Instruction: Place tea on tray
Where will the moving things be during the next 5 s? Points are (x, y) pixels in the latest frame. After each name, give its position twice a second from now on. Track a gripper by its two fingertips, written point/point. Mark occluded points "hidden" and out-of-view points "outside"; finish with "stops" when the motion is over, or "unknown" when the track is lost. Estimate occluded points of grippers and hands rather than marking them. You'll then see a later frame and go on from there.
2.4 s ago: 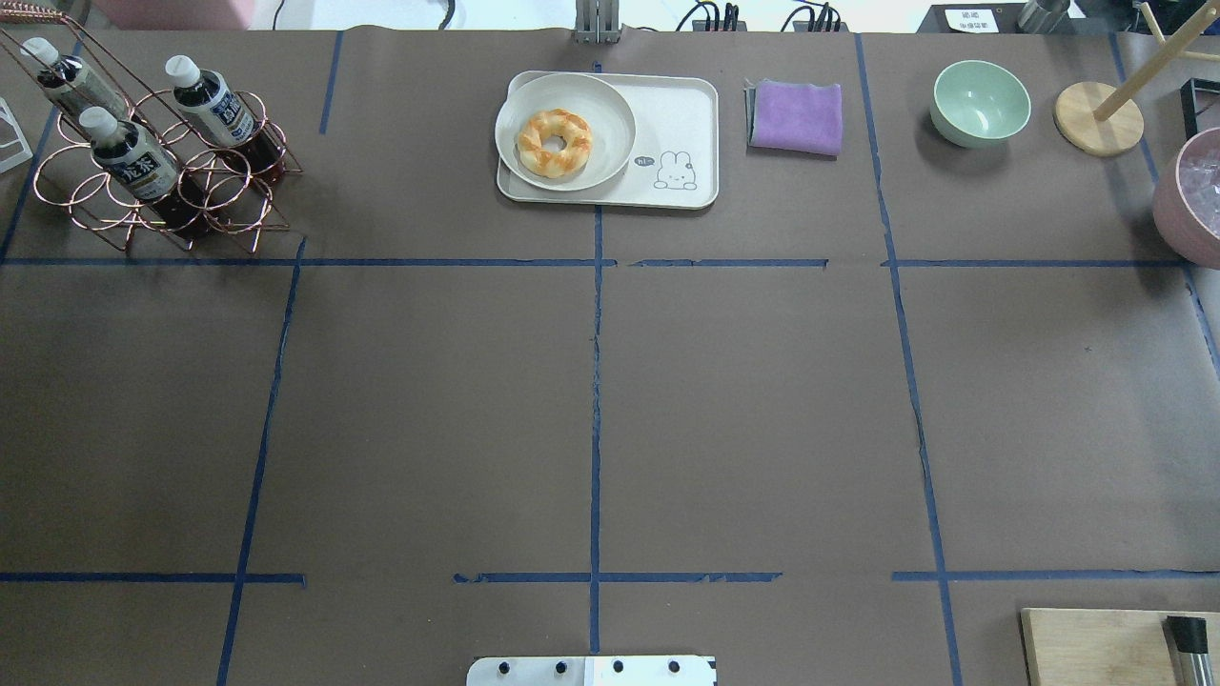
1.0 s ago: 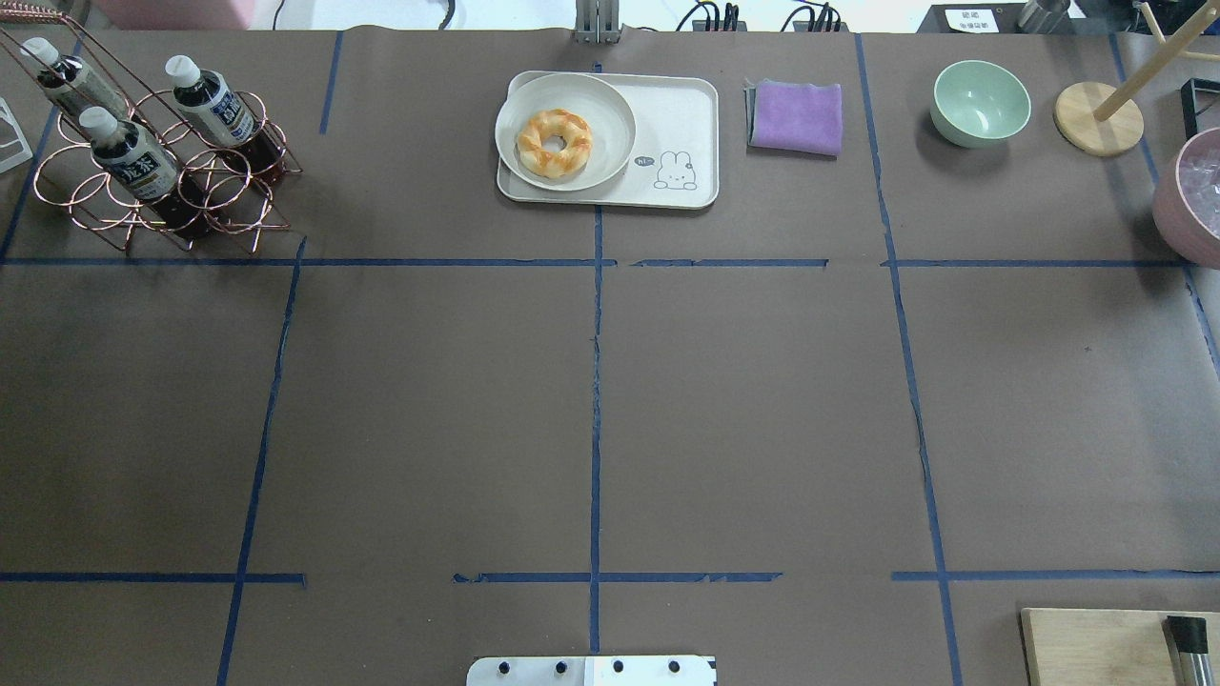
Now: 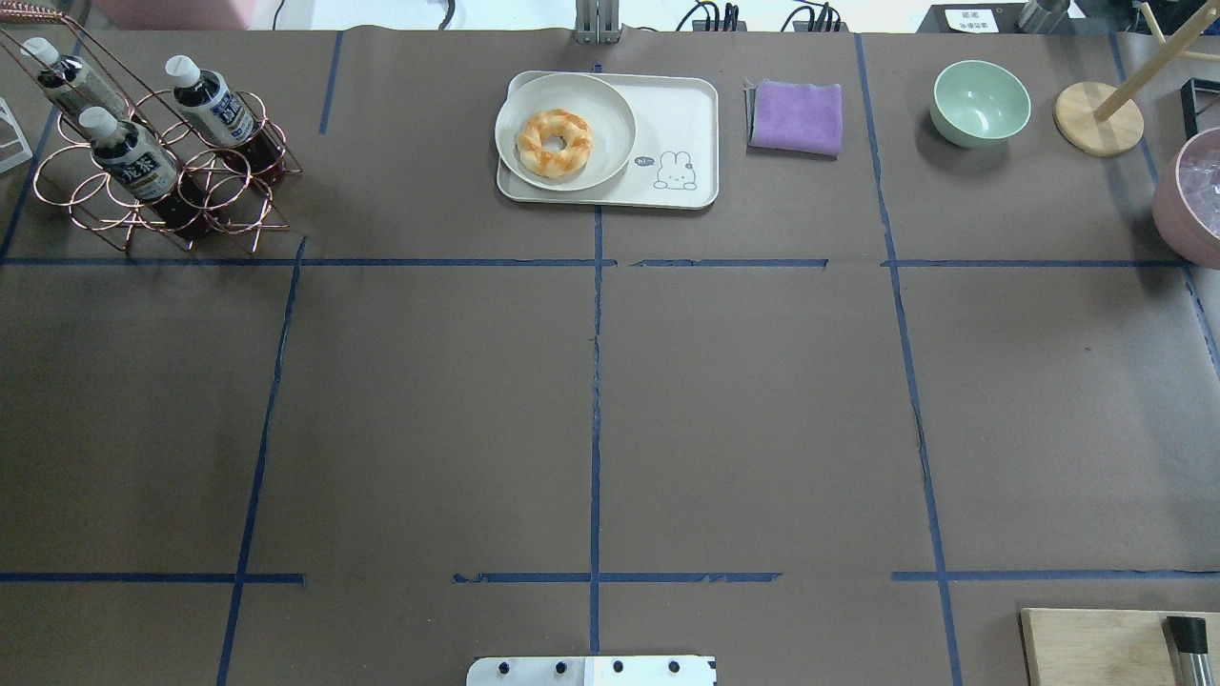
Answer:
dark tea bottle with white cap: (147, 175) (147, 175) (147, 175) (147, 175) (147, 175) (147, 175) (147, 175) (147, 175) (147, 175) (141, 164) (122, 143)
robot's left gripper: outside outside/(77, 167) (48, 137)/(131, 140) (75, 130)/(147, 134) (83, 129)/(146, 133) (75, 121)/(136, 126) (66, 113)/(127, 117) (70, 114)/(128, 118) (83, 112)/(126, 115) (87, 98)/(116, 100) (55, 60)/(85, 61)

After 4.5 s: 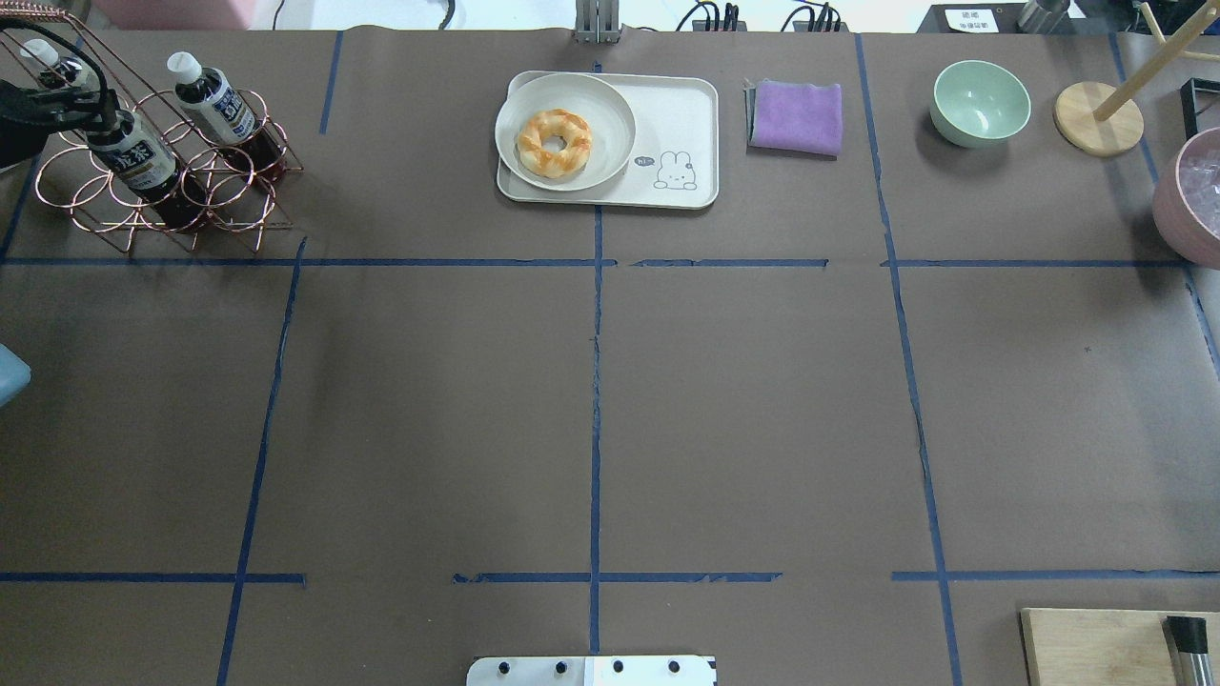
dark tea bottle with white cap: (141, 164) (121, 142) (99, 122) (70, 117) (118, 136) (248, 183) (391, 219) (529, 255) hidden hidden hidden
robot's left gripper: (86, 97)/(115, 99) (54, 58)/(84, 60) (17, 29)/(47, 30) outside (23, 44)/(55, 46) (189, 92)/(221, 93) (356, 143)/(389, 143) (496, 196)/(526, 194) (568, 222)/(597, 220) (565, 227)/(595, 225) (552, 228)/(606, 225)

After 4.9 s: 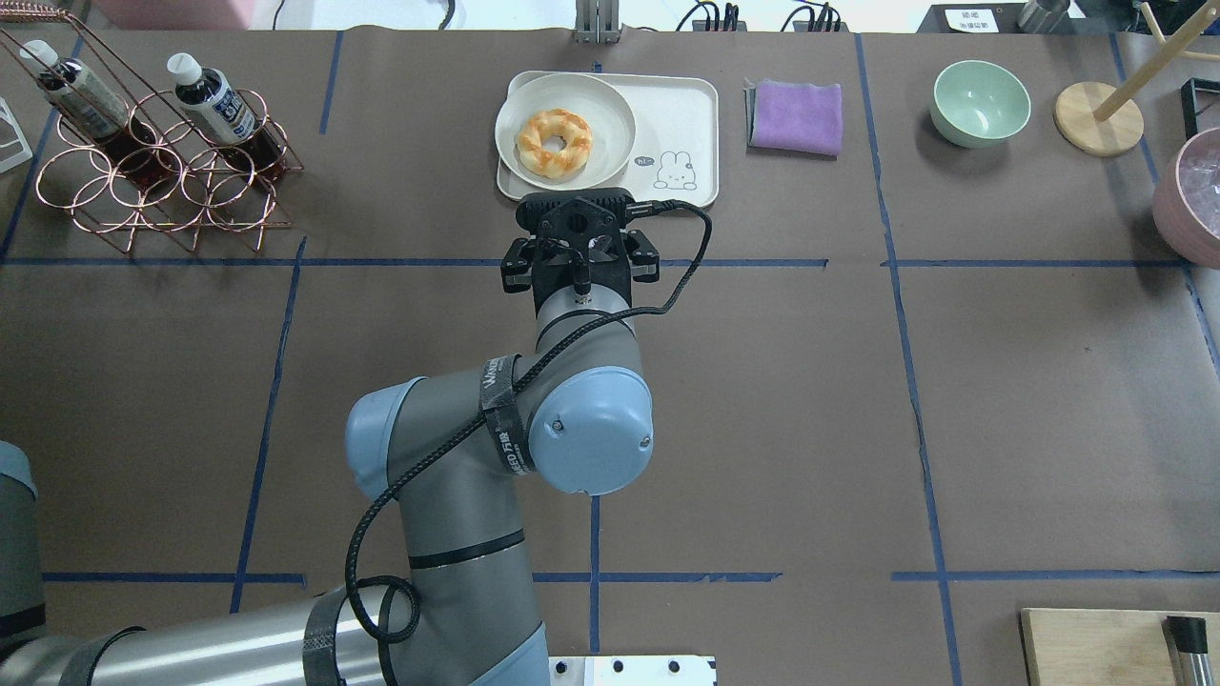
robot's left gripper: (555, 228)/(603, 226) (506, 225)/(599, 226) (316, 250)/(408, 260) (13, 213)/(109, 246) outside outside outside stops
robot's right gripper: outside outside outside outside outside (1176, 195)/outside (978, 167)/(1059, 162) (759, 208)/(848, 208) (606, 232)/(695, 233) (547, 243)/(631, 241) (546, 246)/(620, 237)

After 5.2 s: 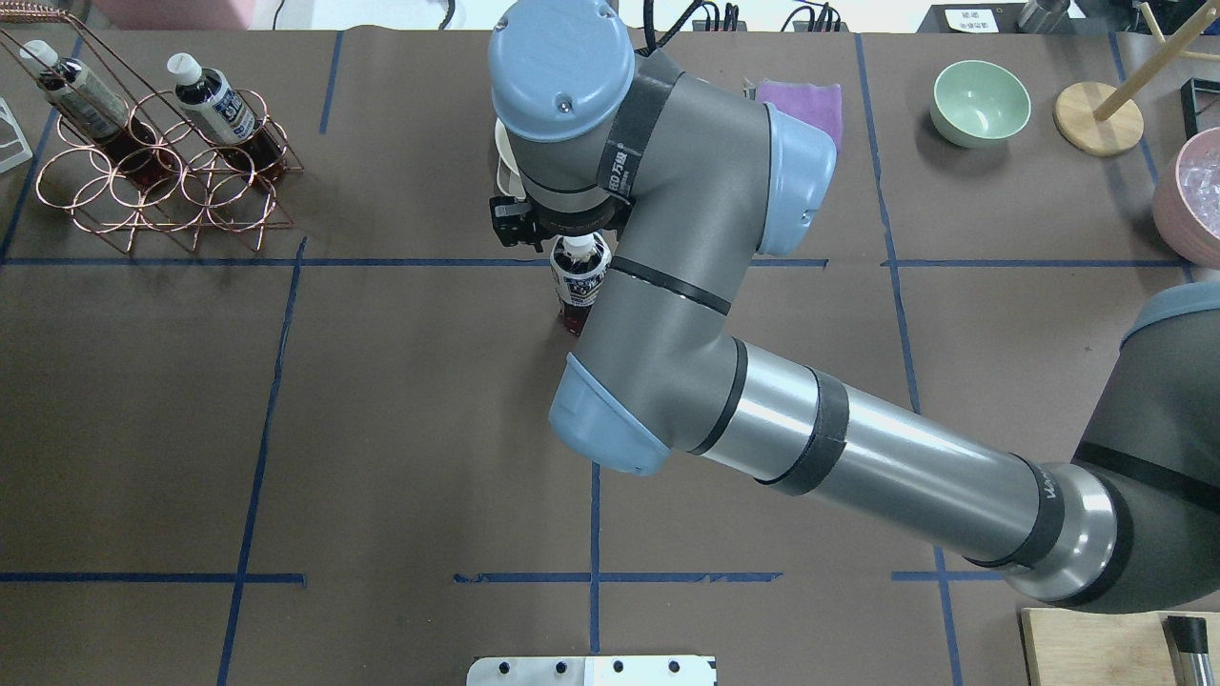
dark tea bottle with white cap: (583, 282) (583, 282) (583, 282) (583, 282) (582, 281) (584, 266) (610, 184) (653, 106) (676, 110) (683, 115) (686, 121)
robot's right gripper: (543, 243)/(615, 232) (544, 232)/(612, 221) (551, 230)/(606, 220) (552, 236)/(604, 227) (551, 243)/(600, 235) (559, 235)/(589, 230) (592, 135)/(624, 132) (645, 27)/(675, 26) (671, 40)/(699, 39) (685, 56)/(712, 55) (682, 59)/(711, 58)

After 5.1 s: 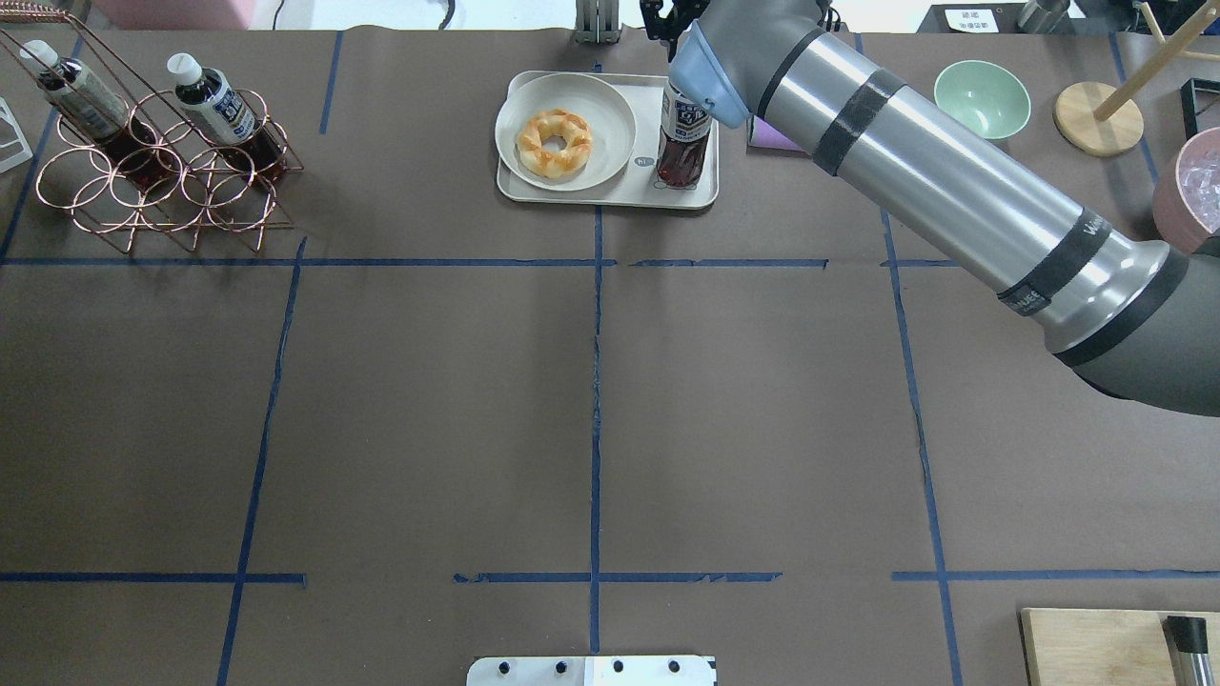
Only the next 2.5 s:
robot's right gripper: (676, 57)/(714, 56) (667, 34)/(744, 33) (836, 39)/(915, 28) (1102, 152)/(1171, 122) outside outside

